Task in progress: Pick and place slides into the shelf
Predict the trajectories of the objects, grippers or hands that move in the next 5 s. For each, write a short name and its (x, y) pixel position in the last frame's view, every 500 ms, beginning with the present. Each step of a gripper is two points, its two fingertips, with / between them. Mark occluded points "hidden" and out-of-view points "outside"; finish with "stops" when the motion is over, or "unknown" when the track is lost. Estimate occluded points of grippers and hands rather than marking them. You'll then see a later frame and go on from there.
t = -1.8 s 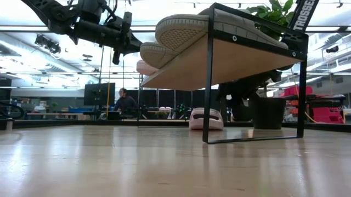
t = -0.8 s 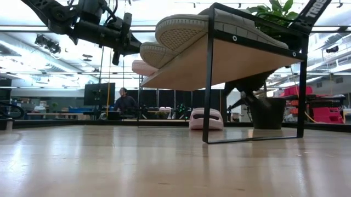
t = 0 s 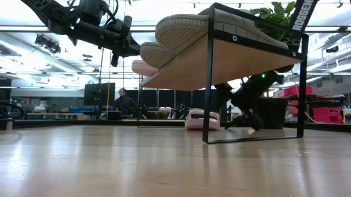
pink slide sandal: (202, 119) (202, 118) (212, 113) (214, 104) (219, 101) (224, 91) (224, 71) (207, 48) (190, 26) (181, 25) (176, 22)
robot's left gripper: (146, 52)/(147, 51) (146, 54)/(146, 54) (146, 56)/(146, 55) (146, 56)/(146, 55) (146, 56)/(146, 55) (146, 56)/(146, 56) (145, 56)/(146, 56) (145, 57)/(146, 56) (148, 31)/(148, 28) (151, 22)/(149, 8) (153, 25)/(151, 8)
robot's right gripper: (213, 111)/(224, 126) (216, 125)/(218, 127) (224, 113)/(225, 114) (227, 99)/(228, 100) (225, 91)/(226, 92) (225, 80)/(227, 80) (225, 62)/(226, 62) (212, 35)/(213, 35) (207, 13)/(208, 13) (196, 19)/(196, 19) (190, 18)/(191, 18)

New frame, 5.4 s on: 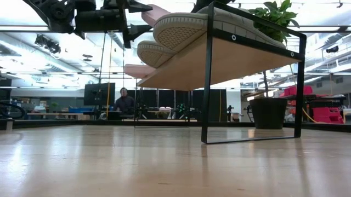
pink slide sandal: (173, 22) (172, 23) (172, 24) (169, 31) (166, 42) (159, 56) (157, 59) (170, 58) (171, 59) (165, 58) (163, 57)
pink slide sandal: (154, 73) (154, 73) (154, 73) (154, 73) (154, 73) (154, 73) (154, 73) (163, 71) (165, 72) (159, 71) (157, 69)
wooden shoe shelf with black frame: (214, 72) (214, 72) (214, 72) (214, 72) (214, 72) (214, 72) (214, 72) (216, 72) (221, 70) stops
beige slide sandal: (216, 32) (216, 32) (216, 32) (216, 32) (216, 32) (216, 32) (216, 32) (218, 31) (224, 28) stops
robot's left gripper: (152, 26)/(152, 9) (152, 20)/(152, 16) (149, 21)/(149, 17) (145, 26)/(145, 22) (143, 31)/(145, 28) (133, 47)/(134, 43) (132, 52)/(133, 48) (146, 53)/(147, 49) (148, 54)/(149, 50) (142, 50)/(143, 47) (139, 51)/(140, 47)
robot's right gripper: (185, 17)/(185, 17) (184, 17)/(184, 18) outside/(189, 6) outside outside stops

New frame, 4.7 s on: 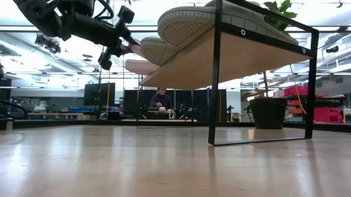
pink slide sandal: (163, 57) (163, 56) (163, 57) (163, 58) (165, 58) (166, 57) (168, 57) (170, 58) stops
pink slide sandal: (156, 70) (157, 69) (158, 68) (159, 68) (159, 68) (160, 68) (160, 68) (162, 68) stops
wooden shoe shelf with black frame: (221, 70) (222, 70) (226, 67) (231, 65) stops
beige slide sandal: (224, 28) (224, 28) (228, 23) (232, 18) stops
beige slide sandal: (188, 53) (189, 53) (190, 50) (192, 47) stops
robot's left gripper: (139, 49)/(141, 45) (139, 51)/(140, 47) (139, 59)/(140, 55) (137, 57)/(138, 53) (137, 45)/(137, 41) (142, 46)/(141, 42) (142, 55)/(142, 51) (143, 59)/(142, 55) (143, 61)/(142, 58) (143, 62)/(143, 58) (145, 63)/(144, 51)

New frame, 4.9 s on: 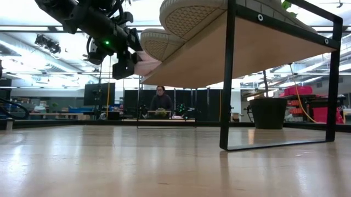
pink slide sandal: (171, 60) (168, 59) (168, 59) (168, 60) (168, 60) (168, 60) (168, 60) (170, 60) (172, 59) (172, 55) (172, 51)
pink slide sandal: (164, 70) (163, 68) (163, 68) (163, 68) (163, 68) (163, 68) (164, 68) (167, 67) (169, 66) (167, 64) (165, 62)
robot's left gripper: (144, 64)/(143, 53) (143, 58)/(141, 44) (142, 55)/(142, 36) (138, 48)/(144, 27) (141, 48)/(147, 27) (123, 67)/(133, 49) (129, 72)/(141, 54) (136, 71)/(146, 56) (149, 63)/(152, 59) (149, 56)/(151, 52) (148, 44)/(149, 40)

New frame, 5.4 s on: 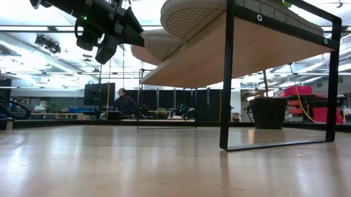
pink slide sandal: (172, 48) (180, 44) (177, 47) (179, 45) (182, 43) (181, 51) (180, 53) (179, 54) (179, 55) (180, 55) (183, 53)
pink slide sandal: (164, 60) (173, 58) (166, 66) (164, 68) (165, 68) (165, 68) stops
robot's left gripper: (147, 42)/(148, 38) (158, 43)/(158, 39) (153, 38)/(153, 34) (155, 42)/(155, 38) (154, 36)/(154, 32) (158, 49)/(158, 45) (156, 55)/(156, 51) (152, 59)/(152, 55) (154, 56)/(154, 52) (153, 61)/(155, 55) (157, 62)/(161, 49)

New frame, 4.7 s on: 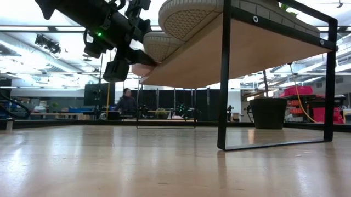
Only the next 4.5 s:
pink slide sandal: (180, 55) (185, 52) (189, 51) (182, 56) (176, 58) stops
beige slide sandal: (234, 19) (234, 19) (242, 20) stops
robot's left gripper: (155, 64)/(158, 53) (160, 60)/(163, 47) (167, 55)/(170, 45) (156, 67)/(163, 50) (128, 64)/(139, 46) (116, 36)/(126, 20) (117, 60)/(131, 47) (122, 74)/(130, 58) (124, 72)/(131, 58) (131, 70)/(135, 63)
robot's right gripper: outside outside outside outside outside (219, 4)/(221, 11) (218, 2)/(219, 10) (218, 2)/(219, 10) (217, 1)/(219, 9) (216, 0)/(217, 8)

